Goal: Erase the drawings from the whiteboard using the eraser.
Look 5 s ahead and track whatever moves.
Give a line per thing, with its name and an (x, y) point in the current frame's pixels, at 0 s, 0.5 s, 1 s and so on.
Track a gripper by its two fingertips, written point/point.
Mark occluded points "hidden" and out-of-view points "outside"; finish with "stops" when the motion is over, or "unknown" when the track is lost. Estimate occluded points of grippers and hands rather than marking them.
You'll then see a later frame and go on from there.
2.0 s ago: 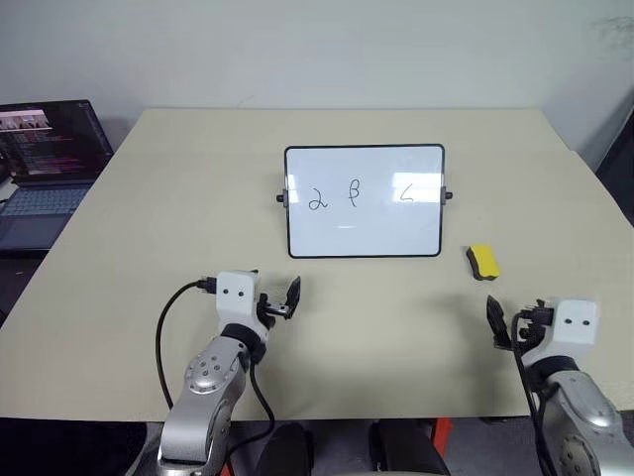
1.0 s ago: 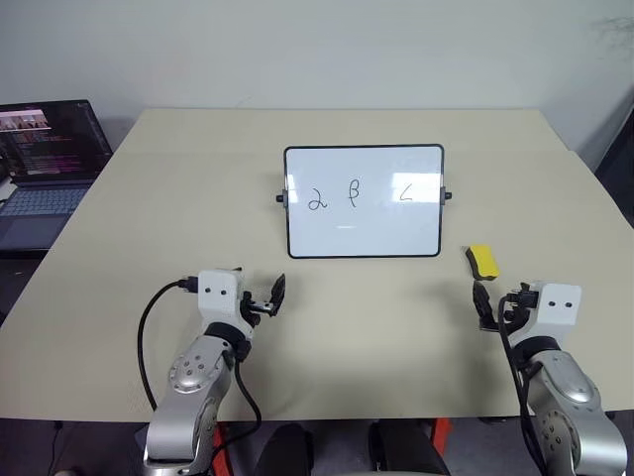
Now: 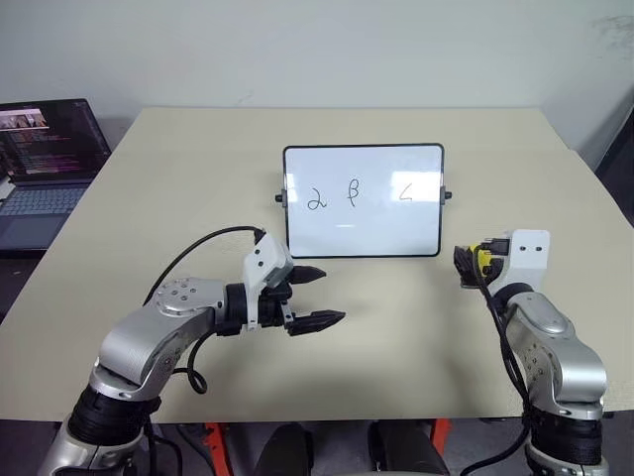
left gripper: (326, 274)/(346, 314) (329, 263)/(349, 305) (329, 253)/(350, 295) (332, 245)/(355, 288) (333, 238)/(357, 281) (334, 231)/(360, 274) (326, 225)/(353, 267) (318, 219)/(346, 261) (314, 216)/(343, 258) stops

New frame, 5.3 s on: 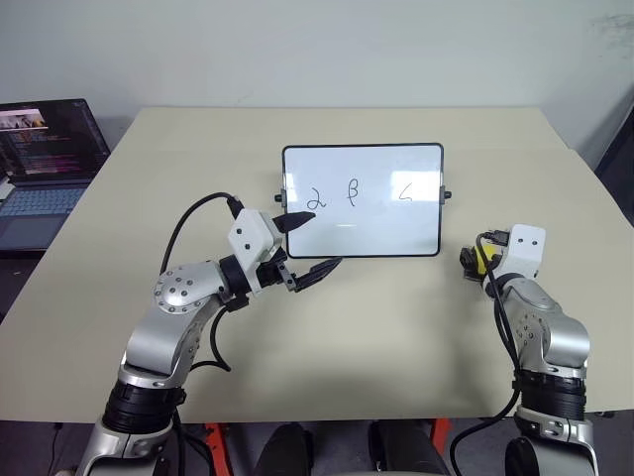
yellow and black eraser: (482, 262) (487, 262) (489, 261) (489, 260) (486, 257) (483, 255) (480, 251) (477, 245) (475, 238) (459, 219) (437, 192)
left gripper: (316, 214)/(343, 258) (316, 214)/(343, 258) (317, 215)/(344, 258) (318, 215)/(345, 259) (338, 220)/(363, 263) (376, 231)/(397, 273) (395, 234)/(414, 276) (401, 230)/(419, 272) (406, 226)/(424, 268) (375, 216)/(396, 258) (337, 204)/(363, 243)
right gripper: (463, 249)/(505, 252) (469, 249)/(500, 250) (471, 249)/(498, 249) (472, 249)/(498, 249) (468, 246)/(495, 246) (465, 243)/(492, 243) (463, 239)/(489, 239) (461, 233)/(487, 233) (458, 227)/(485, 226) (443, 211)/(470, 209) (422, 186)/(448, 183)

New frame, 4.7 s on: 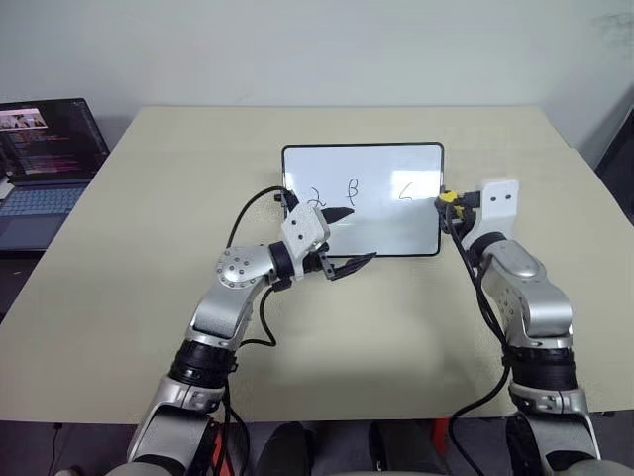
yellow and black eraser: (452, 207) (428, 182) (424, 190) (419, 198) (418, 217) (430, 210) (412, 172) (411, 205) (421, 227) (409, 192) (391, 150)
left gripper: (355, 210)/(377, 253) (325, 200)/(354, 236) (332, 198)/(361, 234) (339, 195)/(368, 232) (345, 193)/(373, 230) (344, 195)/(372, 232) (341, 197)/(370, 232) (338, 198)/(367, 234) (334, 199)/(363, 234) (313, 200)/(343, 232) (300, 200)/(331, 230)
right gripper: (436, 201)/(463, 198) (412, 177)/(439, 174) (408, 184)/(435, 181) (404, 191)/(431, 189) (402, 210)/(429, 208) (414, 203)/(440, 201) (396, 167)/(422, 163) (396, 198)/(422, 196) (407, 221)/(432, 218) (394, 187)/(419, 183) (376, 147)/(402, 143)

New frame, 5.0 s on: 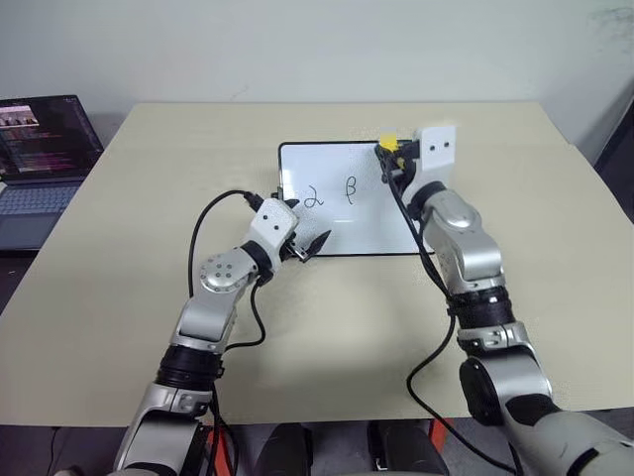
yellow and black eraser: (391, 150) (372, 171) (362, 189) (357, 184) (352, 180) (354, 209) (375, 210) (352, 175) (356, 184) (371, 207) (388, 226)
right gripper: (376, 147)/(402, 143) (357, 168)/(382, 163) (349, 188)/(371, 181) (343, 184)/(366, 176) (338, 180)/(361, 171) (340, 209)/(363, 200) (362, 210)/(384, 201) (338, 175)/(361, 166) (343, 188)/(365, 176) (358, 208)/(379, 198) (374, 226)/(397, 217)

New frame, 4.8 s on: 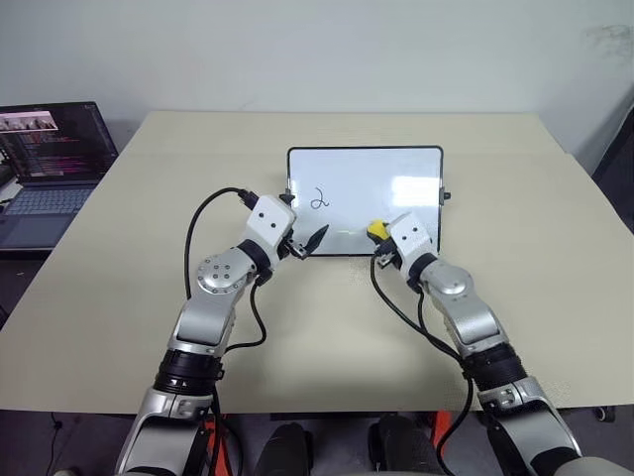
yellow and black eraser: (382, 235) (397, 212) (382, 199) (367, 185) (338, 167) (330, 186) (338, 215) (326, 186) (318, 183) (334, 209) (336, 195)
left gripper: (295, 195)/(329, 224) (296, 194)/(330, 223) (284, 199)/(318, 226) (271, 203)/(306, 229) (263, 206)/(297, 231) (263, 206)/(298, 231) (263, 206)/(298, 231) (263, 208)/(298, 233) stops
right gripper: (369, 235)/(391, 226) (383, 212)/(406, 203) (368, 199)/(391, 190) (352, 185)/(376, 176) (323, 167)/(347, 158) (317, 187)/(339, 177) (326, 217)/(347, 206) (313, 187)/(335, 176) (305, 185)/(327, 173) (322, 211)/(342, 199) (322, 197)/(344, 185)

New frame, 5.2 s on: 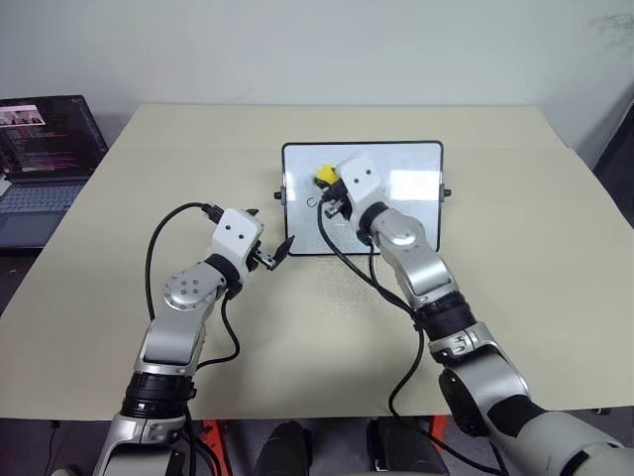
yellow and black eraser: (330, 179) (305, 201) (316, 203) (344, 199) (333, 196) (315, 193) (322, 203) (341, 207) (334, 207) (312, 211) (294, 213)
left gripper: (260, 209)/(294, 235) (260, 212)/(294, 238) (260, 208)/(295, 235) (260, 208)/(295, 233) (261, 204)/(295, 230) (260, 205)/(295, 230) (260, 205)/(295, 230) (262, 203)/(297, 229) (263, 204)/(297, 229) (253, 209)/(288, 234) (245, 211)/(280, 237)
right gripper: (316, 181)/(339, 170) (293, 205)/(314, 191) (304, 207)/(324, 193) (332, 203)/(352, 189) (321, 199)/(342, 186) (303, 196)/(324, 183) (311, 208)/(331, 194) (330, 212)/(349, 197) (323, 212)/(342, 198) (301, 216)/(320, 201) (283, 218)/(302, 203)

